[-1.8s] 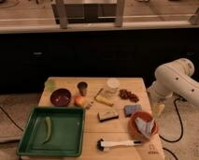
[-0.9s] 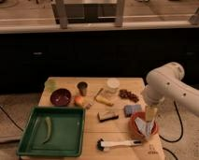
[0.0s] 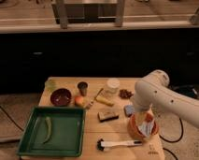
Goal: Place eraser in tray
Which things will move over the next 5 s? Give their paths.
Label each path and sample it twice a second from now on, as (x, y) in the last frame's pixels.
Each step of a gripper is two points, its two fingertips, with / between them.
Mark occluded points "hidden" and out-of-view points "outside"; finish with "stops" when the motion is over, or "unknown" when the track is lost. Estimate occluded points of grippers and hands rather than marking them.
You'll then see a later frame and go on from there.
robot's right gripper: (136, 123)/(129, 100) (131, 124)/(124, 102) (127, 126)/(120, 104) (124, 127)/(117, 105) (120, 127)/(113, 106) (117, 127)/(110, 107) (116, 126)/(108, 107) (116, 126)/(108, 107) (116, 126)/(107, 107) stops

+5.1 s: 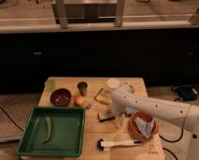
robot's right gripper: (117, 125)/(106, 108) (118, 125)/(106, 108) (118, 124)/(106, 108) (119, 124)/(106, 109) (119, 124)/(106, 109) (120, 123)/(106, 109) stops

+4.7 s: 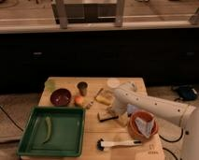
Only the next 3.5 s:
whiteboard eraser: (108, 116) (108, 116) (108, 116) (109, 117) (110, 118) (111, 119) stops
robot's right gripper: (121, 122)/(106, 109) (119, 122)/(104, 109) (118, 122)/(103, 108) (114, 121)/(103, 111) (110, 117)/(107, 115) (111, 116)/(110, 115) (110, 115)/(109, 114) (112, 115)/(110, 114)

